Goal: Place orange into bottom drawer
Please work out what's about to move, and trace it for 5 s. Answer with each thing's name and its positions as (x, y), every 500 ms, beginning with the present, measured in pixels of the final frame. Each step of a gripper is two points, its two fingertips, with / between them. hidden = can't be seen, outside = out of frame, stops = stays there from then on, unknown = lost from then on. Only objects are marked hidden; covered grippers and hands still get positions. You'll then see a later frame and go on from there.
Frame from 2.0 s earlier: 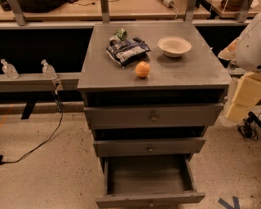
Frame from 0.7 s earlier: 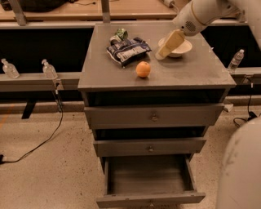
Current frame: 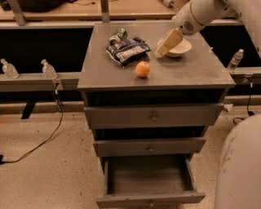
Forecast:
orange: (143, 69) (143, 69) (143, 69) (143, 69) (143, 69) (142, 70) (142, 70) (138, 64) (128, 46) (130, 36) (130, 39)
robot gripper: (157, 55)/(173, 19) (153, 64)/(167, 37) (139, 73)/(156, 49) (128, 73)/(144, 49) (129, 75)/(145, 51) (132, 73)/(144, 56) (135, 71)/(142, 61) (132, 66)/(139, 55) (121, 48)/(128, 37) (123, 39)/(129, 26) (123, 42)/(129, 29)

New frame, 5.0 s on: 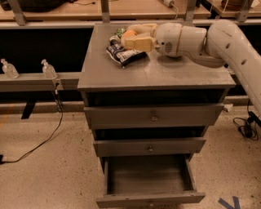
orange: (130, 39) (138, 50) (146, 71) (146, 88) (151, 116) (161, 135) (172, 156) (176, 161) (180, 166) (184, 171) (180, 174)
robot gripper: (123, 42)/(129, 29) (131, 52)/(139, 40) (138, 73)/(147, 61) (139, 90)/(146, 78) (144, 119)/(151, 107) (154, 138)/(159, 125) (165, 160)/(169, 147) (170, 165)/(174, 153) (174, 170)/(178, 158) (178, 174)/(182, 163) (175, 178)/(178, 167)

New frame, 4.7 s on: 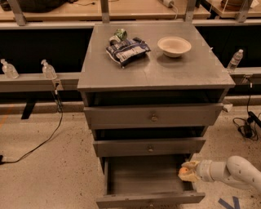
orange: (184, 172) (178, 175) (173, 174) (170, 174) (170, 176) (167, 174) (165, 172) (163, 171) (161, 171) (159, 170) (157, 170)
robot gripper: (179, 176)/(182, 165) (173, 179)/(176, 168) (168, 178)/(171, 167) (165, 177)/(168, 167) (165, 179)/(168, 169) (162, 177)/(166, 167) (160, 176)/(163, 166) (158, 175)/(161, 164) (157, 174)/(159, 164) (155, 174)/(158, 163) (153, 174)/(156, 164)

